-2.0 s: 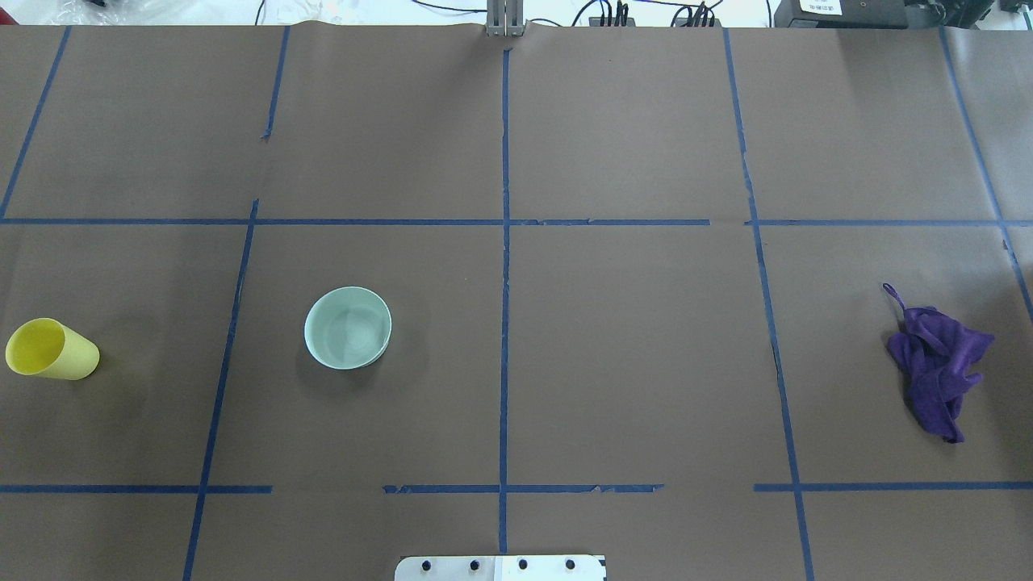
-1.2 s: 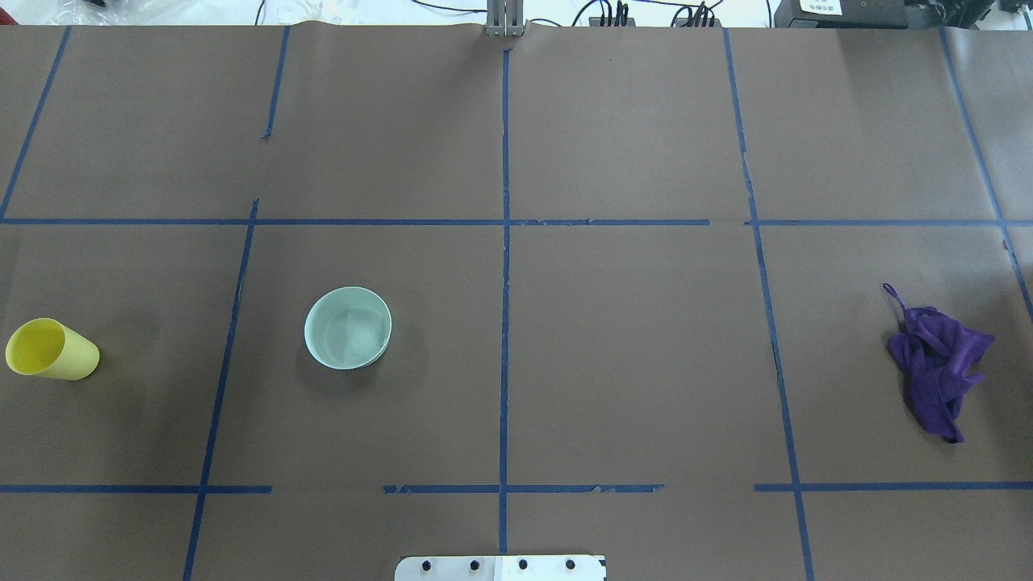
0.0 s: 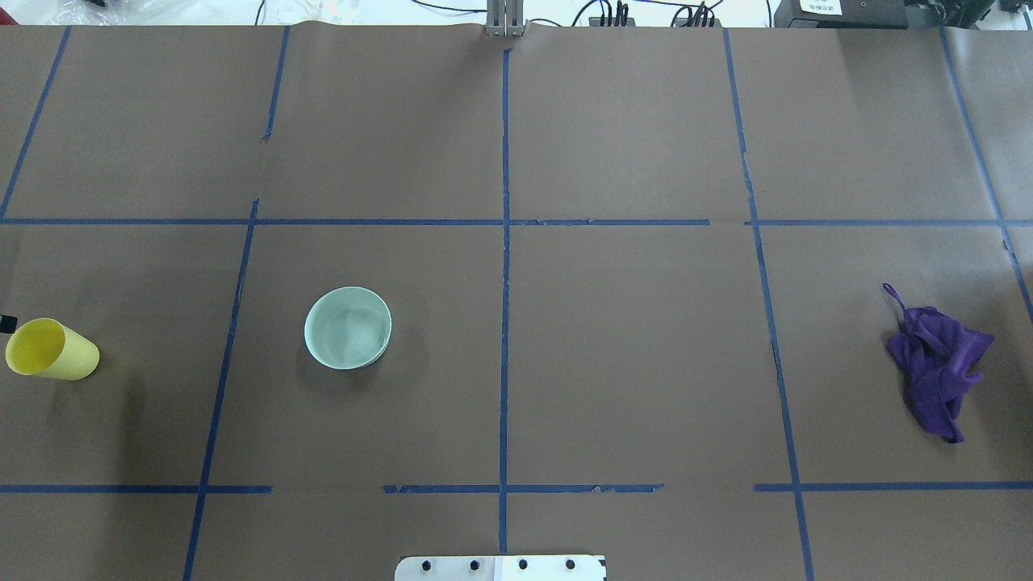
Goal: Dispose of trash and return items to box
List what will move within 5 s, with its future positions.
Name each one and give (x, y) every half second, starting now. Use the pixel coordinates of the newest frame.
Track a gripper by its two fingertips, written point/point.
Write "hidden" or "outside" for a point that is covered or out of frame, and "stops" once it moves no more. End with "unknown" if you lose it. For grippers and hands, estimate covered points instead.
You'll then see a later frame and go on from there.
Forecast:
yellow cup: (52, 349) (52, 349) (52, 349) (52, 349) (51, 330) (51, 305) (50, 281) hidden hidden hidden hidden
left gripper: (16, 324)/(3, 326) (40, 345)/(18, 348) (44, 350)/(25, 352) (46, 353)/(32, 353) (43, 334)/(30, 334) (37, 308)/(26, 308) (32, 282)/(21, 282) outside outside outside outside
right gripper: outside outside outside outside outside outside (1000, 279)/(1026, 281) (951, 318)/(1005, 324) (952, 335)/(992, 340) (954, 351)/(980, 355) (957, 368)/(967, 369)

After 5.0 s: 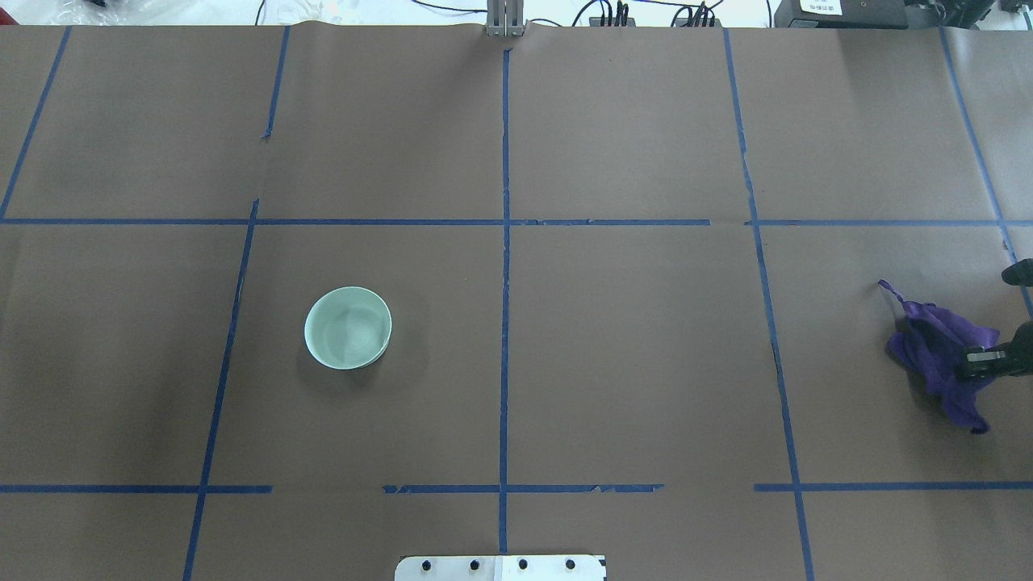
purple cloth: (946, 358) (989, 291) (1028, 231) hidden hidden hidden hidden hidden hidden hidden hidden
left gripper: outside outside outside outside outside outside outside (21, 221)/(5, 223) (95, 259)/(74, 261) (195, 301)/(174, 302) (293, 335)/(272, 335)

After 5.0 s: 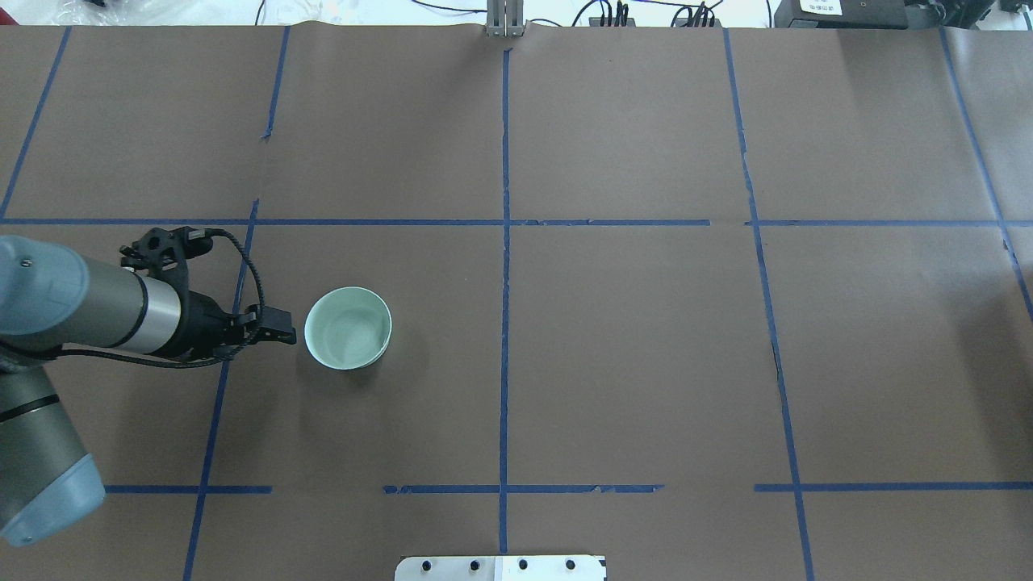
pale green bowl: (347, 328) (348, 329) (348, 330) (341, 322) (315, 292) (200, 261) (39, 229) hidden hidden hidden hidden
left gripper: (295, 336)/(274, 336) (305, 336)/(288, 336) (314, 336)/(302, 337) (313, 327)/(303, 329) (283, 299)/(273, 300) outside outside outside outside outside outside

